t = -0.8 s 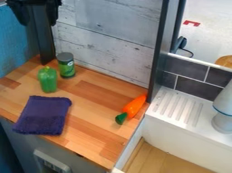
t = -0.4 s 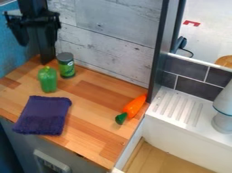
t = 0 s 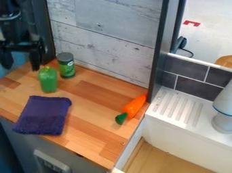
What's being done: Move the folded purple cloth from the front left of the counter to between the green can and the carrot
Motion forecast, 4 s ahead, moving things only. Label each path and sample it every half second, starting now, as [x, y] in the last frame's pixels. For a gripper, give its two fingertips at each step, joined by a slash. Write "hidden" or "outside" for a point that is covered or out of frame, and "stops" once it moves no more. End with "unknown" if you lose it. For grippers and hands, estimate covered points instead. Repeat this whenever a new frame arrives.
folded purple cloth: [43, 116] [43, 116] [43, 115] [52, 111] [69, 104] [86, 97] [92, 94] [94, 92] [94, 92]
black robot gripper: [8, 69]/[36, 70] [14, 96]/[39, 98] [22, 111]/[46, 114] [35, 113]/[58, 115] [56, 101]/[78, 104] [79, 88]/[100, 91] [84, 81]/[104, 84] [79, 74]/[100, 76] [63, 64]/[86, 64]

